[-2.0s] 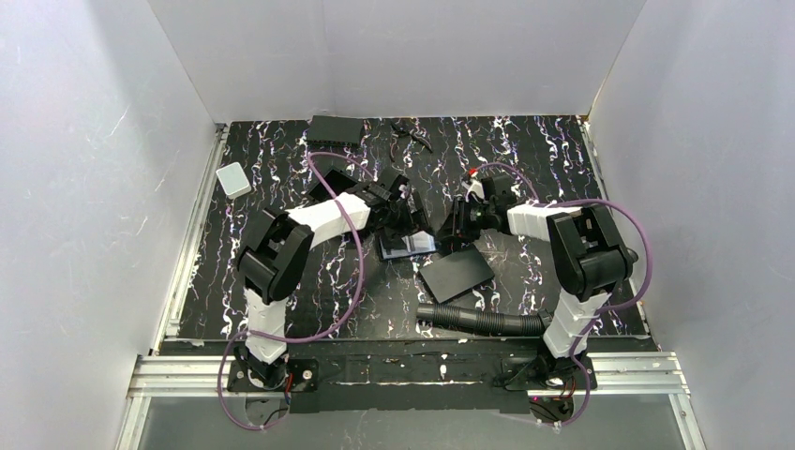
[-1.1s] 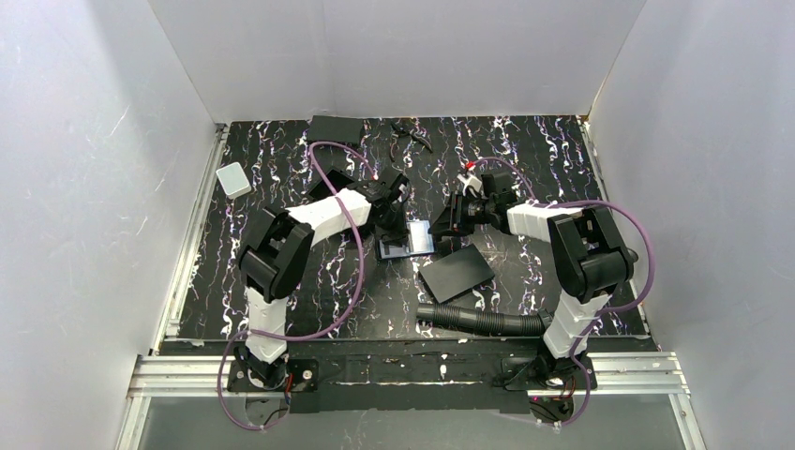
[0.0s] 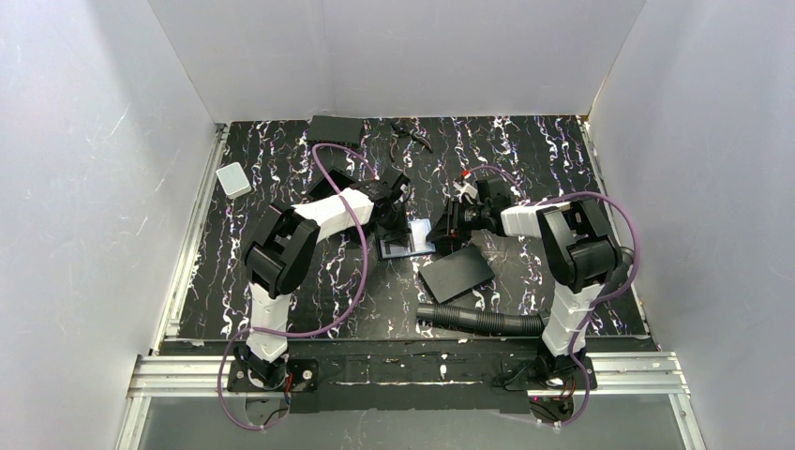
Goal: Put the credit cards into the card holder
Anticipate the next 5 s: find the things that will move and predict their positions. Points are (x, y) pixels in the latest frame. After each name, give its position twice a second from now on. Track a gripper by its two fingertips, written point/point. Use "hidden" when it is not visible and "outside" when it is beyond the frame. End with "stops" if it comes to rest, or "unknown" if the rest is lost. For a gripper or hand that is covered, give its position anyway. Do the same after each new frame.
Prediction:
robot's left gripper: (408, 244)/(408, 244) (408, 244)/(408, 244) (408, 244)/(408, 244) (409, 244)/(409, 244) (410, 243)/(413, 243) (418, 241)/(420, 240) (417, 244)/(420, 243) (418, 244)/(420, 244) (418, 244)/(420, 244) (414, 247)/(421, 244) (411, 233)/(427, 224)

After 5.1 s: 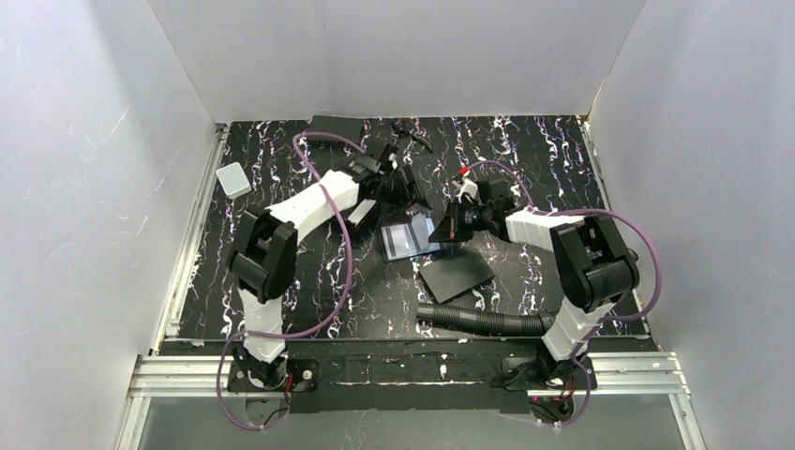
open card holder with clear sleeves: (410, 239) (410, 240) (410, 240) (411, 240) (412, 240) (417, 242) (421, 244) stops
robot's left gripper: (413, 218)/(430, 208) (403, 223)/(420, 217) (405, 218)/(423, 213) (410, 224)/(422, 220) (419, 220)/(419, 220) (410, 228)/(410, 228) (404, 240)/(407, 239) (390, 236)/(411, 233) (360, 194)/(388, 197) (353, 205)/(377, 209) (357, 213)/(378, 215)
robot's right gripper: (430, 238)/(430, 238) (430, 238)/(430, 238) (429, 238)/(429, 238) (429, 237)/(429, 237) (428, 237)/(428, 237) (427, 227)/(445, 226) (420, 235)/(433, 236) stops

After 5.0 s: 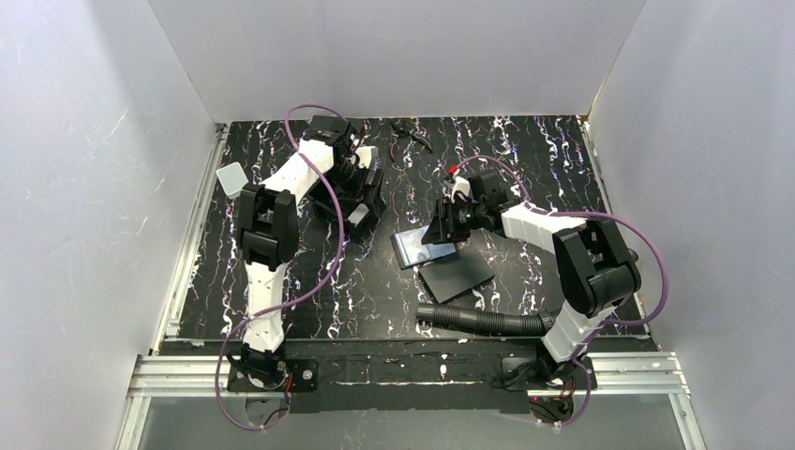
white credit card: (358, 211) (364, 211) (363, 207) (363, 203) (363, 195) (404, 179) (408, 172) (415, 174) (428, 208) (436, 241) (436, 244)
robot's left gripper: (357, 213)/(378, 215) (363, 212)/(372, 213) (366, 212)/(368, 212) (362, 205)/(362, 205) (363, 188)/(363, 188) (399, 181)/(399, 181) (402, 174)/(402, 174) (404, 177)/(404, 177) (405, 218)/(417, 214) (411, 253)/(413, 253) (407, 258)/(408, 258)
robot's right gripper: (422, 240)/(433, 241) (422, 240)/(433, 241) (422, 240)/(433, 241) (422, 240)/(433, 241) (419, 238)/(430, 239) (409, 186)/(409, 196) (418, 182)/(417, 188) (420, 182)/(420, 182) (444, 220)/(444, 220) (447, 244)/(447, 244) (448, 247)/(448, 247)

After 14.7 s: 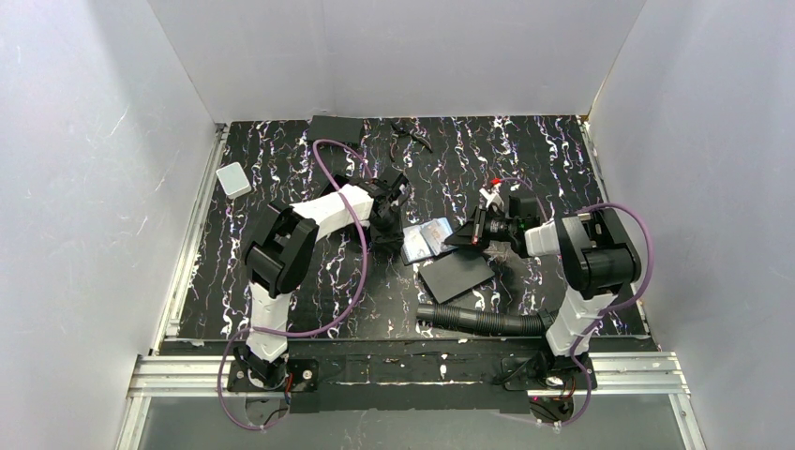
open card holder with clear sleeves: (427, 241) (427, 241) (427, 241) (426, 241) (422, 242) (417, 242) stops
robot's left gripper: (392, 250)/(398, 250) (387, 249)/(405, 248) (410, 235)/(424, 235) (417, 240)/(422, 239) (412, 241)/(415, 241) (404, 244)/(411, 245) (394, 249)/(413, 251) (372, 268)/(395, 257) (382, 254)/(400, 243) (385, 255)/(400, 247) (389, 254)/(394, 251)

